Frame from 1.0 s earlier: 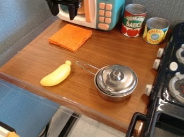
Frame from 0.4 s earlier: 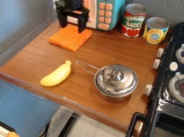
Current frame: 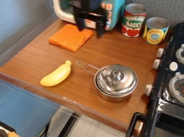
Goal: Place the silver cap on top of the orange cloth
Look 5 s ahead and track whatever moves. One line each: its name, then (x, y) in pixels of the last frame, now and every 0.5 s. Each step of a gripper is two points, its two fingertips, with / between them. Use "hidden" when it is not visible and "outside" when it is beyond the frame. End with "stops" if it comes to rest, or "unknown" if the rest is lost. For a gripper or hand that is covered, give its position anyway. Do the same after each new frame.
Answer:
silver pot lid: (117, 80) (117, 80) (117, 80) (117, 80) (118, 79) (120, 78) (118, 70) (111, 51) (97, 42) (79, 35) (69, 32)
black robot gripper: (81, 30)/(99, 37) (88, 43)/(108, 50) (95, 56)/(116, 64) (103, 68)/(124, 78) (109, 73)/(124, 80) (114, 75)/(123, 78) (113, 67)/(120, 70) (106, 48)/(112, 51) (92, 40)/(98, 42) (76, 33)/(82, 35) (65, 30)/(73, 31)

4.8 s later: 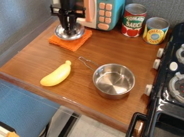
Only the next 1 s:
silver pot lid: (69, 31) (68, 34) (68, 36)
black robot gripper: (66, 30)/(72, 31) (63, 30)/(73, 31) (60, 29)/(75, 31)

